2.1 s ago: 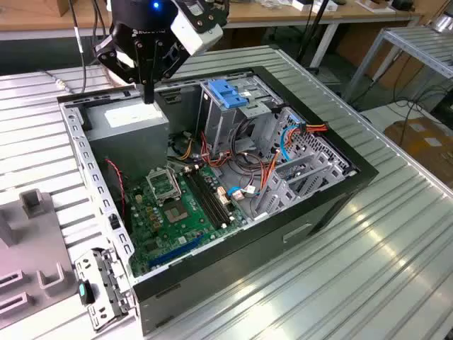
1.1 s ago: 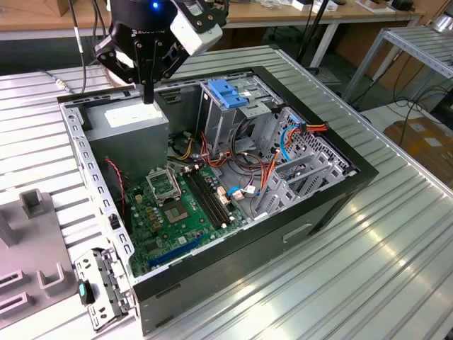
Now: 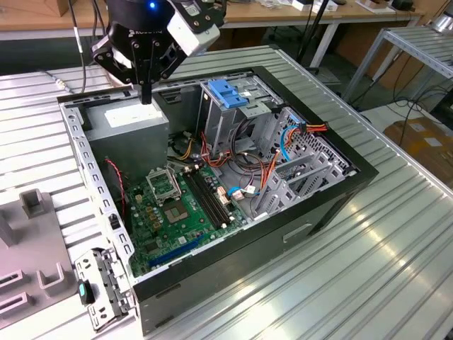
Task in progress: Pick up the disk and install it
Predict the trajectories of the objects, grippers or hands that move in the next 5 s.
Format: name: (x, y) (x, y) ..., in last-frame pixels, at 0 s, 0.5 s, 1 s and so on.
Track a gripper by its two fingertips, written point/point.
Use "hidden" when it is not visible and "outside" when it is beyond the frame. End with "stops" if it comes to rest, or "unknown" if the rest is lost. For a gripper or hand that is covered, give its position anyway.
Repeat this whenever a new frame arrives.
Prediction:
gripper: (148, 103)/(148, 103) (147, 103)/(147, 103) (145, 104)/(144, 104) (139, 105)/(139, 105) (136, 106)/(136, 106) (132, 107)/(132, 107) (130, 107)/(130, 107) (128, 107)/(128, 107) (126, 108)/(125, 108) (123, 109)/(123, 109) (121, 109)/(121, 109)

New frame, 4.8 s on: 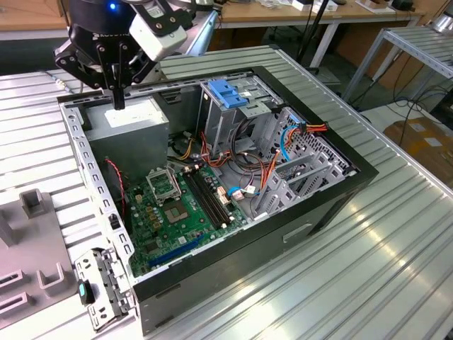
gripper: (122, 109)/(122, 109) (120, 109)/(120, 109) (118, 110)/(117, 110) (116, 110)/(115, 110) (113, 111)/(112, 111) (111, 111)/(110, 111) (109, 112)/(108, 112) (107, 112)/(106, 112) (105, 113)/(104, 113) (102, 113)/(102, 113) (101, 114)/(100, 114)

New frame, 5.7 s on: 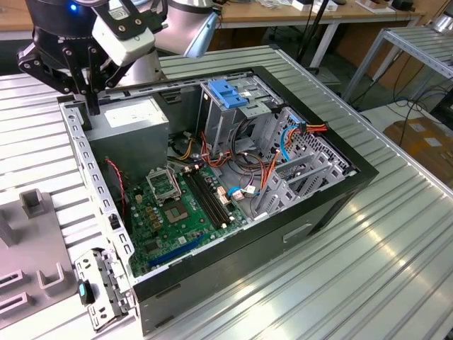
gripper: (98, 114)/(97, 114) (95, 115)/(95, 115) (93, 115)/(93, 115) (91, 116)/(91, 116) (90, 116)/(89, 116) (87, 117)/(87, 117) (85, 117)/(84, 117) (83, 118)/(82, 118) (80, 118)/(80, 118) (78, 119)/(77, 119) (76, 119)/(75, 119)

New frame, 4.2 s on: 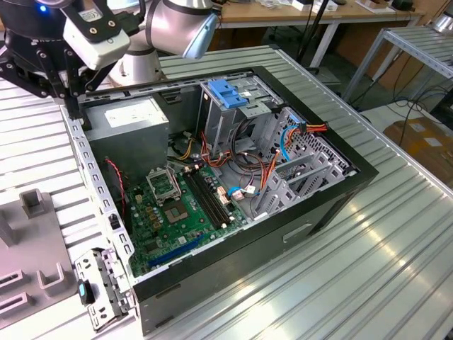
gripper: (79, 118)/(79, 119) (77, 119)/(77, 119) (75, 119)/(75, 119) (73, 120)/(73, 120) (71, 120)/(71, 120) (70, 121)/(69, 121) (68, 121)/(68, 121) (66, 122)/(65, 122) (61, 122)/(61, 123) (55, 123)/(55, 123) (48, 123)/(47, 124)

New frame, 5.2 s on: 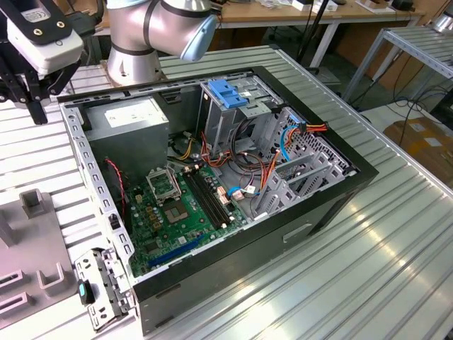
gripper: (45, 124)/(45, 124) (39, 125)/(39, 125) (36, 126)/(35, 126) (31, 127)/(30, 127) (26, 128)/(26, 128) (22, 129)/(21, 129) (18, 130)/(18, 130) (14, 131)/(13, 131) (8, 132)/(8, 132) (3, 133)/(2, 133) outside

